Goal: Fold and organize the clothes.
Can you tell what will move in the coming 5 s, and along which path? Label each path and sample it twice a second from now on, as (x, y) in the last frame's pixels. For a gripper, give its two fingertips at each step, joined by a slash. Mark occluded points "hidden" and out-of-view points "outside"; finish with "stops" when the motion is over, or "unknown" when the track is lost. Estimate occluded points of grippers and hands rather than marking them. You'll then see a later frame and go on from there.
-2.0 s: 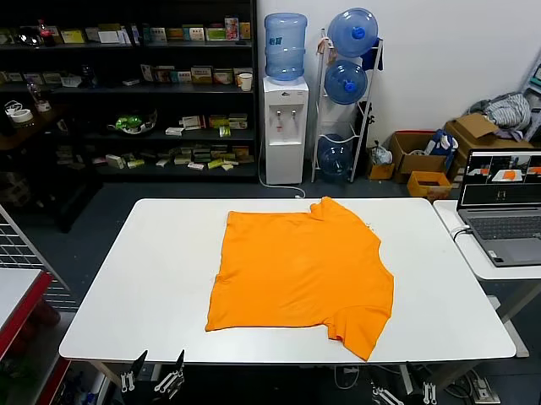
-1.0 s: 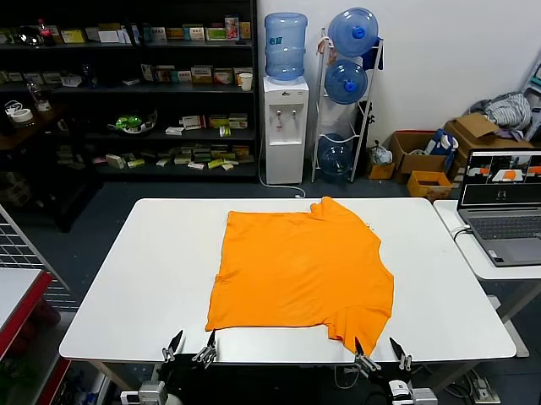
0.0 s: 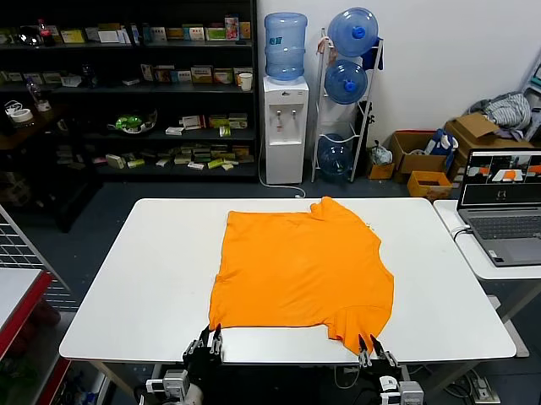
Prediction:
orange T-shirt: (304, 275) (302, 282) (301, 289) (300, 276) (297, 265) (298, 263) (298, 264) (298, 264) (298, 264) (298, 264) (293, 267)
robot's left gripper: (208, 324)/(220, 323) (210, 325)/(212, 325) (203, 338)/(205, 338) (208, 304)/(210, 303) (212, 275)/(214, 275) (207, 272)/(219, 272) (190, 293)/(219, 293) (194, 293)/(223, 292) (200, 293)/(224, 292) (209, 292)/(216, 292) (201, 293)/(202, 293)
robot's right gripper: (372, 337)/(361, 337) (376, 341)/(373, 341) (384, 351)/(381, 351) (381, 292)/(379, 292) (370, 260)/(368, 260) (372, 256)/(357, 255) (400, 288)/(369, 287) (399, 296)/(369, 295) (390, 298)/(370, 296) (383, 298)/(380, 297) (393, 305)/(390, 305)

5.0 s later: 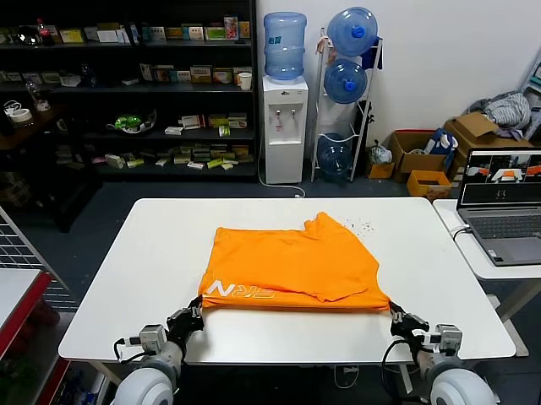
orange T-shirt: (293, 267) (295, 289) (296, 298) (296, 298) (296, 298) (296, 298) (296, 298) (296, 298) (297, 297) (296, 301) (297, 308)
robot's left gripper: (201, 293)/(202, 293) (193, 322)/(195, 322) (180, 327)/(196, 325) (182, 272)/(210, 267) (198, 251)/(223, 248) (199, 250)/(225, 248) (205, 253)/(222, 252) (215, 252)/(217, 252) (211, 248)/(213, 248) (208, 247)/(210, 247) (212, 262)/(214, 262)
robot's right gripper: (393, 305)/(390, 305) (403, 334)/(401, 333) (418, 321)/(401, 319) (401, 253)/(371, 249) (363, 235)/(337, 233) (356, 242)/(331, 241) (346, 244)/(332, 244) (339, 244)/(337, 243) (342, 236)/(340, 236) (357, 247)/(355, 247) (371, 266)/(369, 266)

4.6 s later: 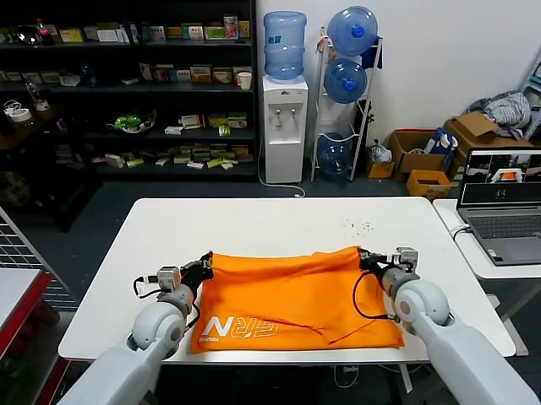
orange T-shirt: (296, 302) (297, 310) (299, 316) (299, 316) (300, 316) (300, 316) (293, 316) (247, 310) (183, 303) (184, 302) (207, 302)
robot's left gripper: (209, 250)/(211, 250) (212, 266)/(214, 266) (211, 282)/(213, 282) (197, 295)/(217, 295) (192, 306)/(223, 307) (202, 309)/(217, 309) (209, 303)/(211, 303) (167, 291)/(170, 291) (92, 272)/(95, 272) (124, 271)/(126, 271) (205, 274)/(207, 274)
robot's right gripper: (361, 251)/(358, 251) (372, 269)/(370, 269) (377, 281)/(371, 281) (395, 282)/(370, 282) (402, 281)/(370, 280) (402, 281)/(371, 280) (397, 276)/(365, 274) (399, 269)/(367, 267) (398, 267)/(367, 266) (398, 273)/(366, 271) (400, 277)/(367, 274)

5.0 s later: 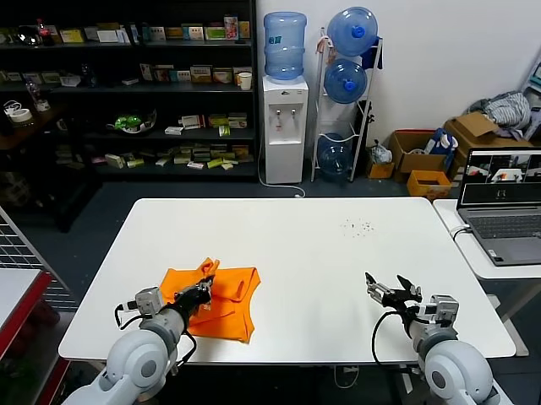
orange T-shirt: (207, 302) (207, 303) (206, 304) (206, 304) (206, 304) (206, 304) (206, 303) (197, 299) (150, 289) (124, 285) (156, 287)
robot's left gripper: (205, 274)/(207, 274) (224, 277)/(229, 276) (202, 280)/(226, 276) (155, 284)/(183, 284) (150, 287)/(176, 289) (158, 291)/(175, 294) (171, 292)/(174, 292) (173, 277)/(175, 278) (126, 262)/(128, 262) (91, 252)/(93, 253) (167, 271)/(169, 271)
robot's right gripper: (400, 277)/(367, 274) (399, 279)/(367, 275) (397, 279)/(366, 276) (396, 281)/(365, 278) (397, 282)/(365, 279) (398, 282)/(366, 279) (398, 283)/(366, 279) (396, 280)/(365, 277) (398, 263)/(366, 262) (398, 258)/(366, 257) (411, 264)/(377, 261)

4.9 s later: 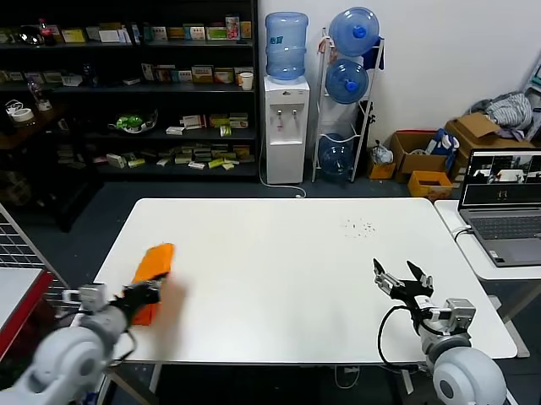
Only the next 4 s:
orange T-shirt: (144, 287) (203, 287) (262, 286) (287, 287) (290, 288) stops
robot's left gripper: (139, 264)/(141, 264) (274, 276)/(276, 276) (319, 273)/(321, 273) (328, 268)/(330, 268) (318, 254)/(328, 253) (191, 262)/(215, 259) (131, 285)/(164, 285) (122, 292)/(157, 294) (118, 294)/(153, 296)
robot's right gripper: (406, 261)/(373, 259) (437, 278)/(401, 271) (445, 284)/(408, 276) (443, 284)/(407, 276) (436, 275)/(400, 271) (443, 273)/(409, 272) (461, 279)/(424, 282) (472, 285)/(433, 286) (475, 287)/(434, 289)

